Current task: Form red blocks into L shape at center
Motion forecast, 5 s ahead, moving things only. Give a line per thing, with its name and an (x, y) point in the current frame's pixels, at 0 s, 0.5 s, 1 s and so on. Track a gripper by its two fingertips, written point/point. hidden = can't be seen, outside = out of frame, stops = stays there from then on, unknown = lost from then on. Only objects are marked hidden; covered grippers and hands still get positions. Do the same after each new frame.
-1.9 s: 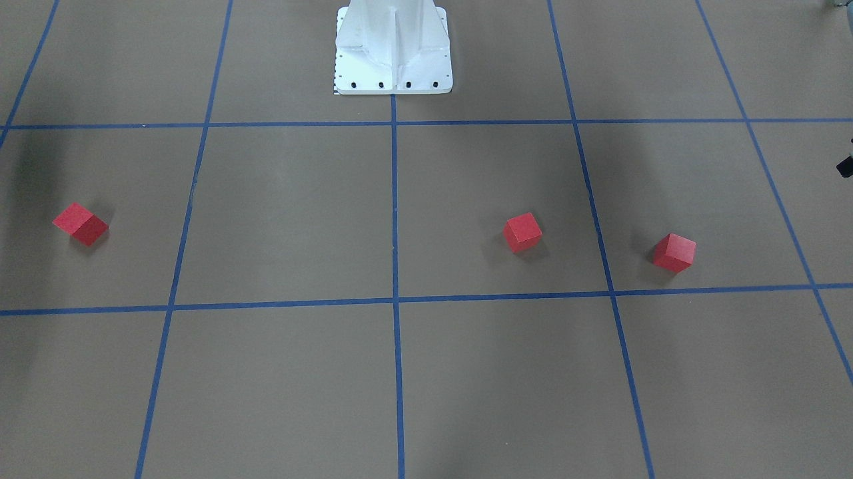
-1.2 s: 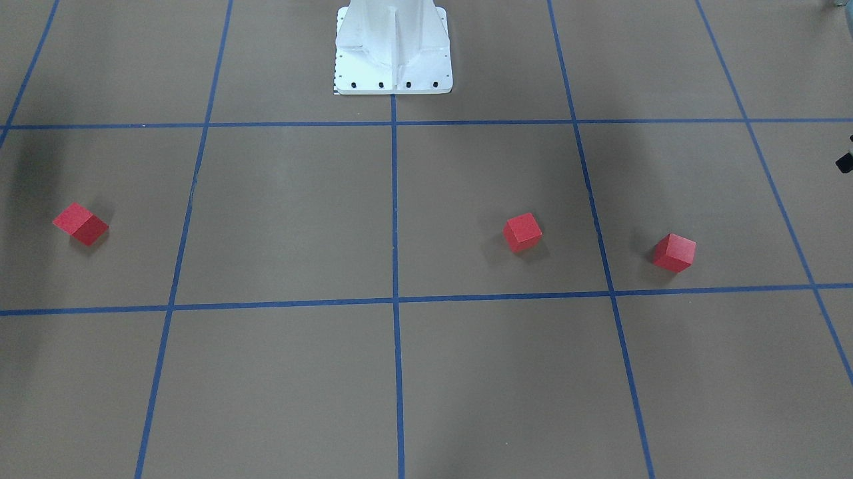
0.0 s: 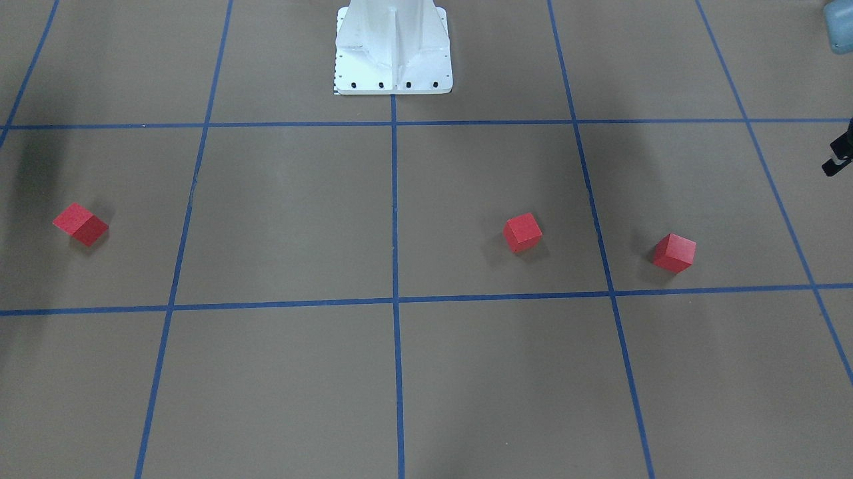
red cube: (81, 224) (81, 224) (81, 224) (81, 224) (81, 224) (81, 224) (81, 224) (107, 223) (137, 223) (191, 221) (372, 214)
robot's left gripper: outside/(829, 172) outside/(806, 178) outside/(805, 178) outside/(805, 178) outside/(805, 178) outside/(805, 178) outside/(805, 178) outside/(805, 178) (852, 177)/(803, 178) (835, 175)/(789, 176) (819, 171)/(776, 172)
robot's right gripper: outside (38, 217)/outside (99, 210)/(53, 237) (114, 213)/(72, 239) (99, 218)/(63, 242) (86, 218)/(49, 243) (98, 214)/(63, 238) (100, 213)/(72, 233) (122, 215)/(94, 230) (276, 220)/(247, 225) (388, 221)/(360, 222)

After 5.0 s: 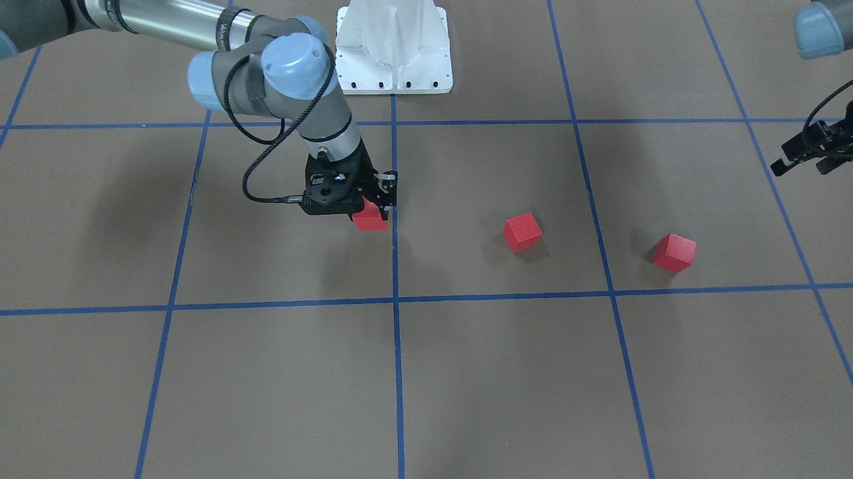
red cube: (371, 214) (386, 216) (399, 218) stops
robot's left gripper: (819, 171)/(776, 172) (815, 171)/(773, 171) (813, 171)/(771, 171) (813, 171)/(771, 171) (796, 174)/(753, 173) (689, 188)/(648, 192) (584, 197)/(541, 204) (550, 213)/(509, 224) (545, 217)/(505, 230) (542, 220)/(506, 232) (527, 223)/(503, 230)
robot's right gripper: (384, 220)/(356, 221) (415, 227)/(387, 226) (409, 226)/(383, 225) (406, 227)/(379, 226) (411, 223)/(376, 224) (397, 212)/(349, 215) (307, 209)/(257, 215) (291, 213)/(240, 220) (289, 215)/(239, 221) (287, 216)/(236, 222) (278, 217)/(227, 223)

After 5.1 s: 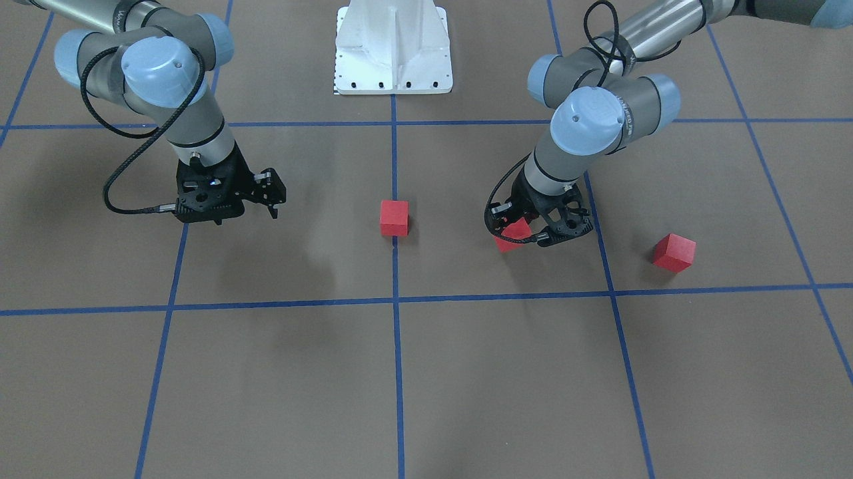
red cube: (513, 234) (461, 255) (414, 273) (398, 263) (393, 257) (393, 251) (394, 246) stops
robot's left gripper: (521, 224)/(497, 231) (468, 252)/(441, 256) (426, 266)/(398, 267) (408, 256)/(381, 256) (406, 250)/(378, 250) (407, 245)/(379, 245) (406, 240)/(379, 240) stops
robot's right gripper: (271, 218)/(220, 223) (214, 221)/(160, 229) stops

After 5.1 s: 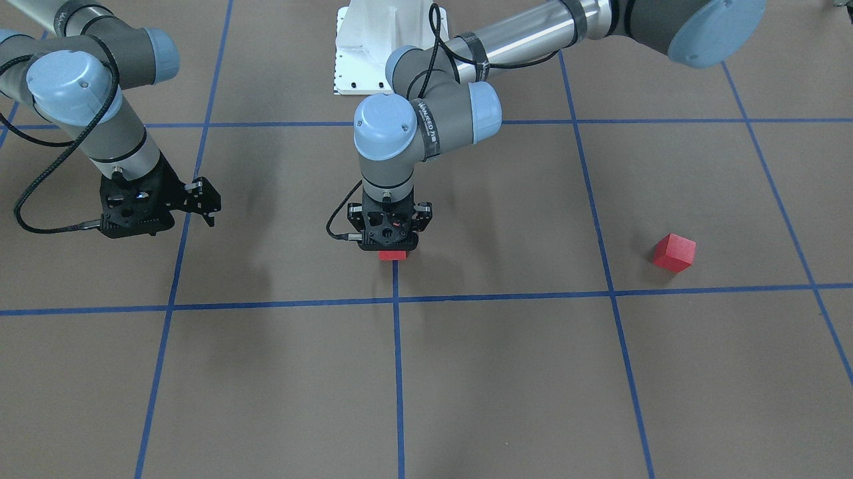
robot's left gripper: (405, 237)/(378, 237) (408, 236)/(379, 236) (414, 233)/(367, 232) (427, 230)/(378, 229) (532, 217)/(483, 213) (670, 233)/(619, 224) (726, 255)/(675, 235) (716, 257)/(671, 233) (712, 264)/(668, 241) stops

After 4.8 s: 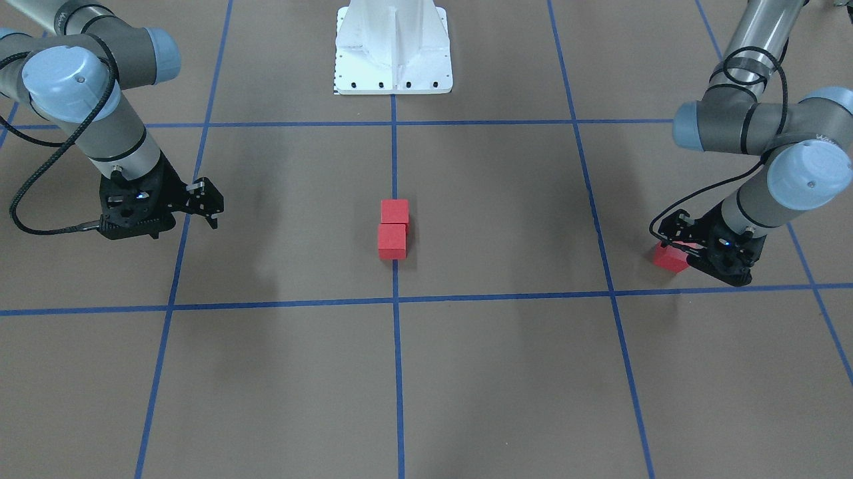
red cube: (673, 254) (672, 255) (664, 258) (613, 253) (554, 247) (498, 242) (457, 241) (446, 244) (435, 247) (426, 248) (423, 247)
robot's left gripper: (710, 265)/(665, 244) (700, 263)/(658, 243) (683, 262)/(657, 250) (653, 262)/(625, 253) (593, 251)/(565, 251) (505, 230)/(484, 245) (459, 232)/(448, 255) (441, 242)/(439, 267) (433, 236)/(433, 262) (427, 231)/(426, 257) (425, 232)/(425, 257)

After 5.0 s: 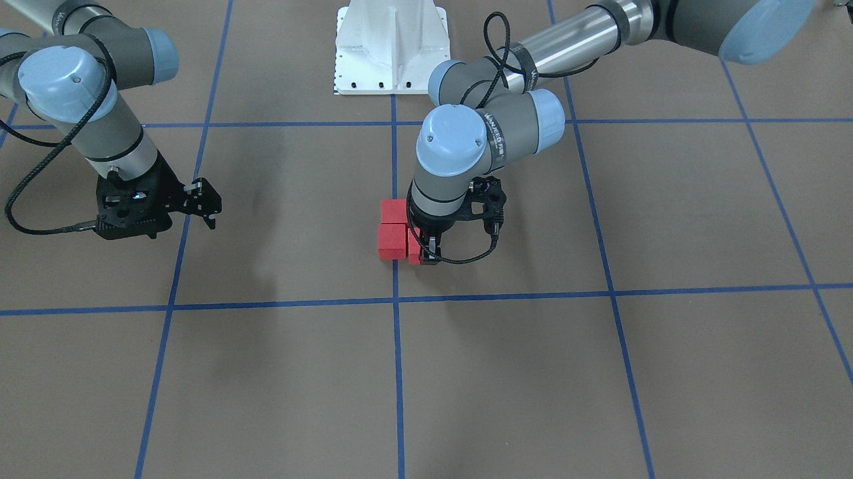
robot's left gripper: (425, 232)/(425, 258) (428, 232)/(429, 258) (428, 232)/(429, 257) (427, 231)/(428, 256) (428, 230)/(428, 256) (427, 228)/(427, 254) (423, 225)/(424, 251) (422, 225)/(423, 250) (421, 212)/(421, 253) (422, 201)/(422, 244) (440, 199)/(440, 242)

